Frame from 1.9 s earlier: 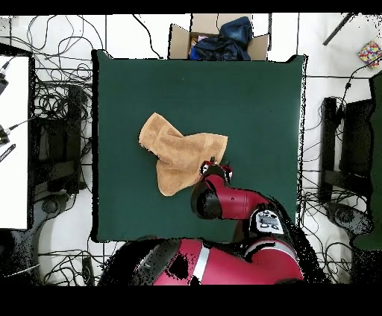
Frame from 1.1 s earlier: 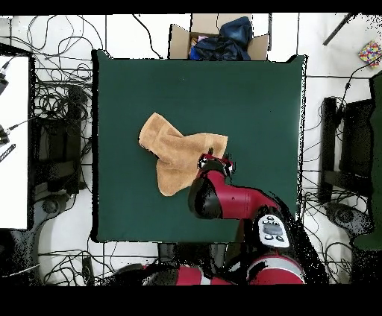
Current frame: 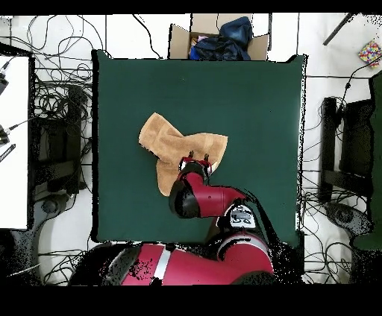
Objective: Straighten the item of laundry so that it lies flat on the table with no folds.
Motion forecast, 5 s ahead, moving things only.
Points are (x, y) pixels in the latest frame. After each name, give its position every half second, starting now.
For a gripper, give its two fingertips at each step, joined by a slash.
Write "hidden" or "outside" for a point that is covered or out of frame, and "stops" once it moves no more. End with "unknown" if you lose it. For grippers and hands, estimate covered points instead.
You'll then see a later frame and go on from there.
tan towel: (180, 154) (180, 154) (180, 154) (180, 153) (180, 153) (181, 153) (182, 153) (183, 153) (184, 153) (187, 151) (187, 151)
gripper: (194, 153)/(204, 154) (200, 152)/(211, 154) (199, 150)/(209, 152) (192, 149)/(202, 151) (197, 150)/(197, 150) (198, 150)/(198, 150) (200, 150)/(204, 150) (200, 149)/(210, 151) (201, 148)/(211, 150) (209, 148)/(209, 148) (209, 148)/(209, 148)

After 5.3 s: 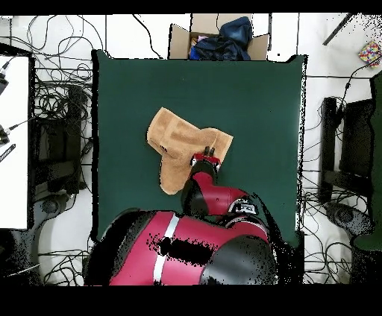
tan towel: (187, 151) (199, 151) (212, 152) (223, 156) (231, 162) (243, 169) stops
gripper: (209, 148)/(209, 148) (218, 151)/(218, 151) (242, 161)/(242, 161) (251, 166)/(251, 166) (259, 173)/(259, 173) (272, 178)/(272, 178) (276, 177)/(285, 179) (268, 182)/(278, 184) (249, 179)/(258, 182) (245, 176)/(255, 179) (245, 176)/(255, 179)

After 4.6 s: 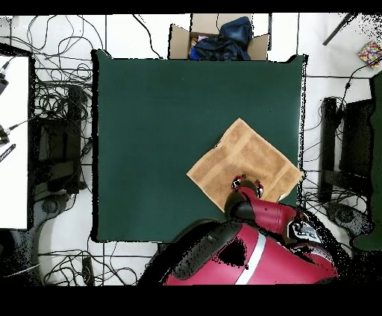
tan towel: (245, 169) (245, 169) (245, 168) (246, 167) (247, 165) (247, 163) (225, 146) (218, 142) (217, 141) (205, 136) (174, 129)
gripper: (245, 176)/(255, 179) (245, 176)/(255, 179) (246, 174)/(254, 179) (248, 171)/(254, 178) (251, 169)/(255, 177) (249, 168)/(254, 176) (221, 150)/(229, 155) (217, 150)/(226, 154) (216, 150)/(225, 154) (197, 142)/(207, 145) (169, 138)/(179, 139)

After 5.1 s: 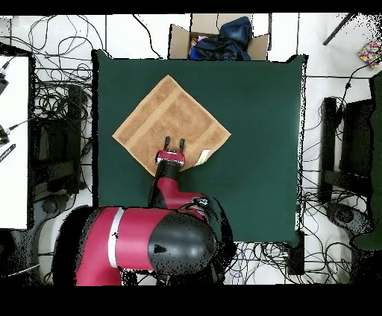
gripper: (169, 138)/(179, 139) (170, 138)/(180, 140) (181, 164)/(191, 166) (188, 183)/(198, 187) (190, 172)/(200, 176) (188, 156)/(197, 160) (184, 148)/(194, 151) (192, 148)/(192, 148) (229, 155)/(229, 155) (300, 204)/(300, 204) (305, 239)/(305, 239)

